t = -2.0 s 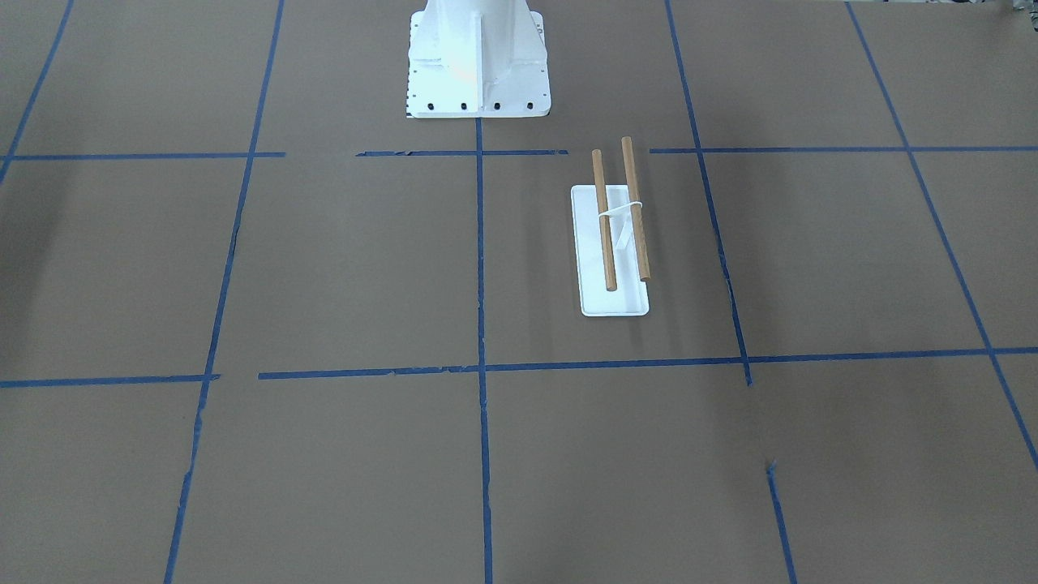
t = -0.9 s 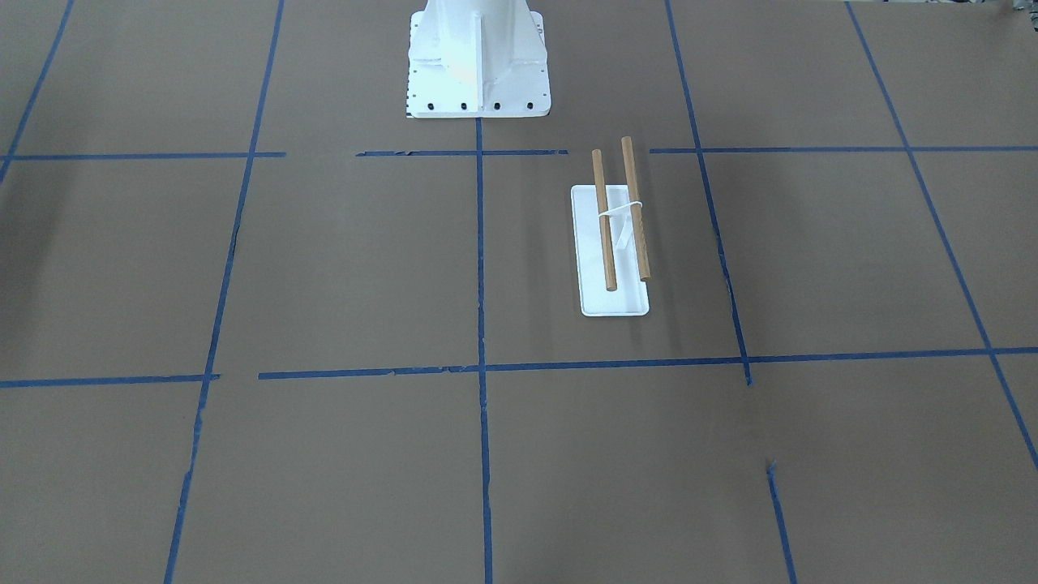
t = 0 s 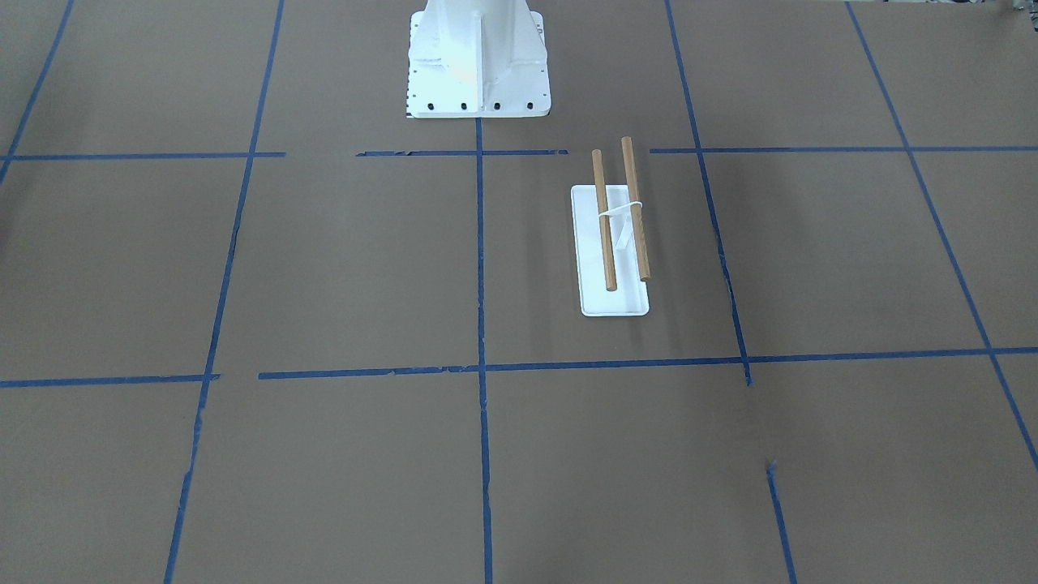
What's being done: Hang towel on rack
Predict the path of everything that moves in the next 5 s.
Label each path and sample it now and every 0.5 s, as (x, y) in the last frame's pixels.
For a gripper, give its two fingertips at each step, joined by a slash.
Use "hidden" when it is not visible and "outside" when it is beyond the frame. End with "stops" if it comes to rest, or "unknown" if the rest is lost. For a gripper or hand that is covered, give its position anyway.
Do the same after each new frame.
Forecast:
purple towel: hidden hidden hidden (22, 343) (161, 335) (301, 327) (372, 293) (411, 264) (440, 237) (459, 221) (462, 219)
robot's left gripper: outside outside outside outside outside/(977, 250) (841, 264)/(788, 249) (654, 241)/(607, 246) (571, 238)/(528, 257) (536, 211)/(493, 227) (518, 196)/(475, 209) (511, 193)/(470, 204)
robot's right gripper: outside outside outside outside (64, 335)/(61, 337) (276, 287)/(274, 289) (380, 227)/(377, 228) (431, 171)/(428, 173) (442, 169)/(440, 171) (446, 168)/(444, 170) (452, 164)/(450, 166)

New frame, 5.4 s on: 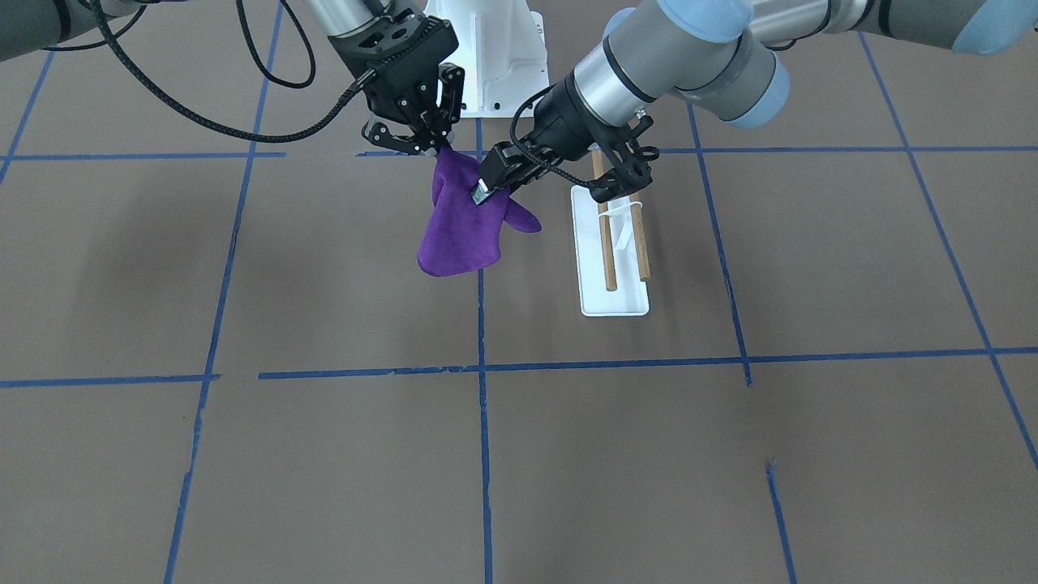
purple towel: (465, 217) (468, 219) (475, 217) (507, 224) (549, 237) (594, 241) (628, 241) stops
robot's left gripper: (490, 196)/(476, 199) (490, 197)/(479, 199) (487, 198)/(485, 199) (497, 199)/(495, 200) (558, 210)/(556, 211) (630, 232)/(628, 232) (670, 239)/(668, 239) (675, 238)/(664, 238) (696, 232)/(653, 232) (710, 237)/(668, 238) (737, 241)/(692, 239)
robot's right gripper: (452, 164)/(450, 166) (451, 165)/(449, 167) (449, 165)/(446, 167) (447, 151)/(402, 182) (375, 193)/(310, 223) (286, 233)/(219, 266) (239, 246)/(169, 281) (236, 247)/(166, 282) (237, 245)/(167, 281) (220, 247)/(147, 282) (131, 257)/(50, 295)

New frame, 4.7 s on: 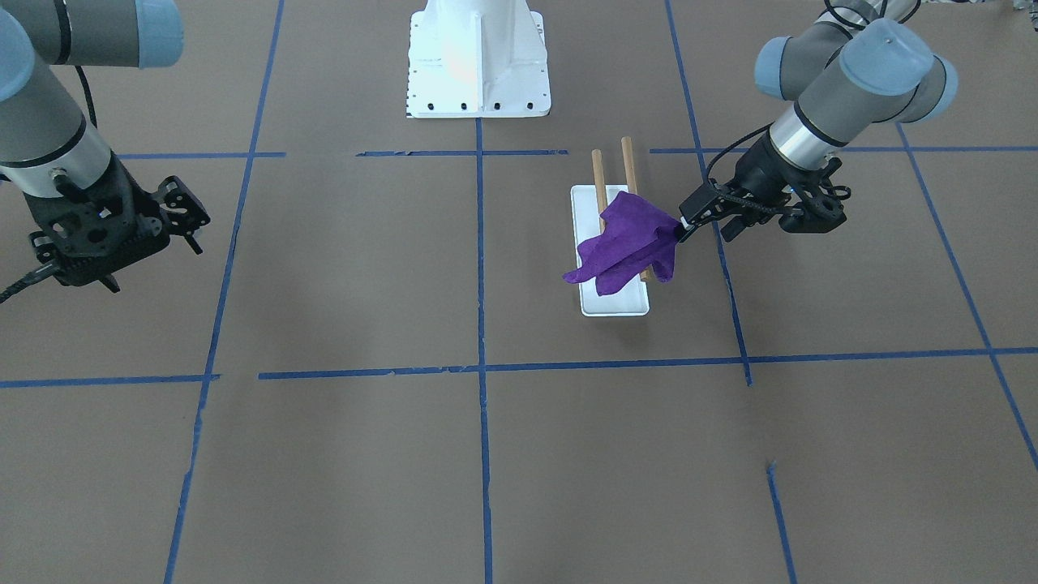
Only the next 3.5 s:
robot's left gripper: (721, 239)/(677, 239) (760, 244)/(714, 241) (857, 251)/(805, 243) (985, 245)/(921, 232) outside outside outside outside
robot's right gripper: (194, 251)/(119, 286) (64, 262)/outside outside outside outside outside stops

